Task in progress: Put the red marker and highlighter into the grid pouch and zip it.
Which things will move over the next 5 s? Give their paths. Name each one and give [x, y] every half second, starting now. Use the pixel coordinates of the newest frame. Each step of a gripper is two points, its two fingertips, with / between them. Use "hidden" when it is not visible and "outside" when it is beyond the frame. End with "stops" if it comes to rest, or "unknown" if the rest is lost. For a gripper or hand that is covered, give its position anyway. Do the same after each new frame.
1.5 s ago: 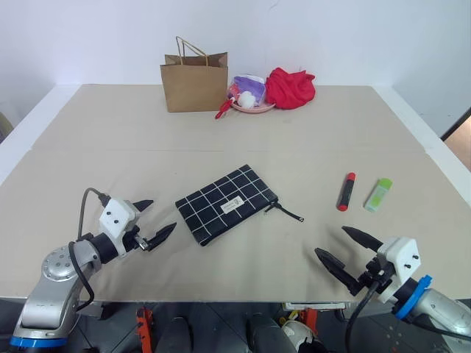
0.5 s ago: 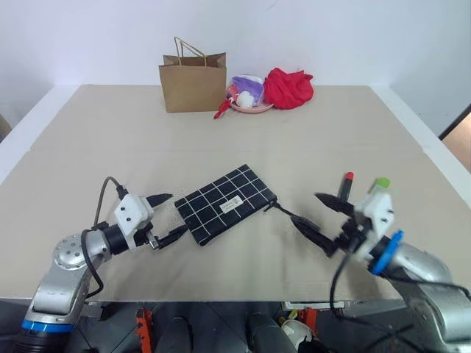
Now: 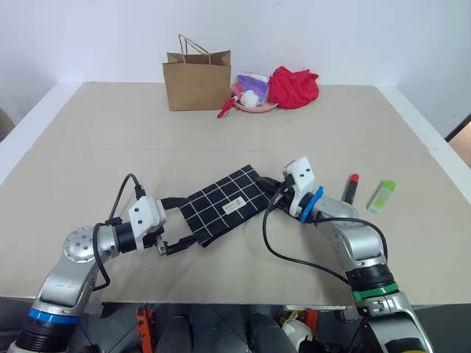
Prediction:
black grid zipper pouch: [229, 204] [229, 205] [230, 206] [230, 206] [230, 204] [231, 202] [233, 202] [242, 204] [249, 204] [252, 205] [255, 204]
left gripper: [189, 199]/[202, 235] [188, 204]/[196, 240] [187, 208]/[190, 246] [205, 212]/[207, 248] [216, 213]/[217, 234] [221, 222]/[220, 225] [222, 222]/[221, 225] [228, 219]/[227, 222] [234, 220]/[233, 223] [239, 220]/[238, 223] [241, 218]/[241, 221]
right gripper: [255, 180]/[260, 177] [256, 185]/[261, 182] [258, 190]/[261, 188] [259, 192]/[262, 189] [259, 192]/[263, 189] [261, 189]/[267, 185] [265, 183]/[277, 176] [282, 223]/[307, 213] [286, 221]/[294, 215] [283, 220]/[286, 216] [263, 222]/[266, 218]

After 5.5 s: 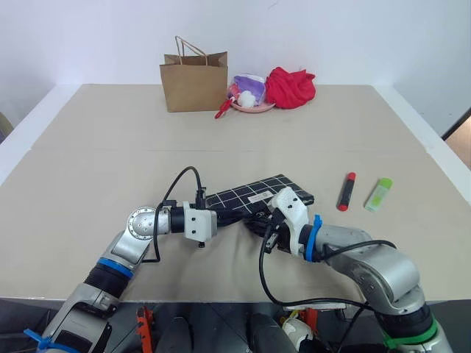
black grid zipper pouch: [258, 201] [257, 199] [259, 200] [259, 200] [258, 198] [259, 196] [260, 196] [261, 196] [262, 196] [263, 200] [267, 201]
red and black marker: [347, 192] [347, 192] [347, 192] [347, 192] [341, 193] [328, 197] [301, 219] [303, 214] [296, 202] [291, 204] [296, 200]
right gripper: [244, 221]/[247, 218] [263, 234]/[282, 221] [321, 198]/[349, 195] [328, 193]/[350, 189] [337, 199]/[346, 197] [332, 211]/[340, 207] [308, 235]/[316, 228] [307, 228]/[316, 221] [292, 215]/[307, 204] [300, 210]/[327, 196] [354, 192]/[387, 194]

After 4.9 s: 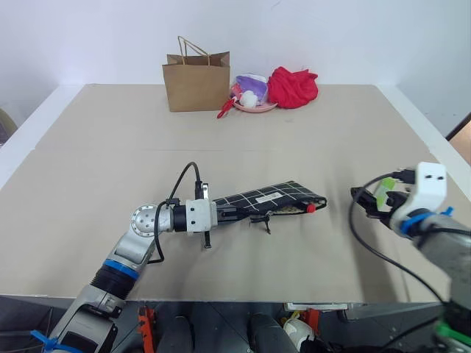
red and black marker: [297, 200] [294, 201] [295, 201] [296, 201] [296, 201] [298, 202] [303, 203] [305, 202] [306, 202] hidden hidden
green highlighter: [378, 195] [380, 196] [373, 193] [350, 185] [324, 215] [315, 224] [306, 218] [293, 209] [291, 207] stops
right gripper: [352, 190]/[386, 193] [363, 199]/[388, 199] [365, 202]/[379, 200] [353, 200]/[364, 194] [336, 233]/[348, 222] [327, 240]/[338, 229] [316, 232]/[327, 221] [304, 230]/[321, 215] [302, 235]/[320, 218] [272, 243]/[290, 228] [261, 223]/[265, 219]

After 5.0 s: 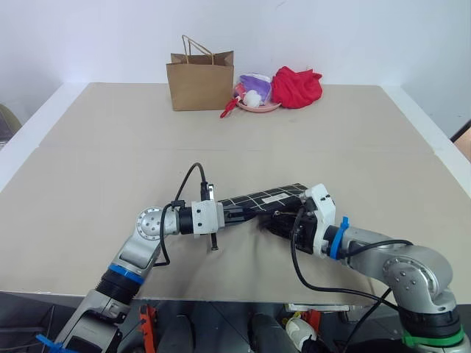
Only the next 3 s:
black grid zipper pouch: [274, 202] [274, 202] [277, 204] [280, 206] [281, 206] [279, 206] [271, 212]
red and black marker: hidden [308, 199] [312, 203] [316, 204] [316, 205] hidden hidden
left gripper: [257, 212]/[256, 215] [256, 212]/[255, 215] [257, 212]/[256, 215] [258, 213]/[258, 216] [260, 214]/[259, 217] [258, 215]/[257, 218] [229, 191]/[230, 222]
right gripper: [261, 223]/[265, 219] [277, 223]/[280, 220] [300, 224]/[303, 219] [323, 221]/[326, 218] [335, 216]/[338, 213] [340, 215]/[343, 212] [329, 205]/[351, 198]

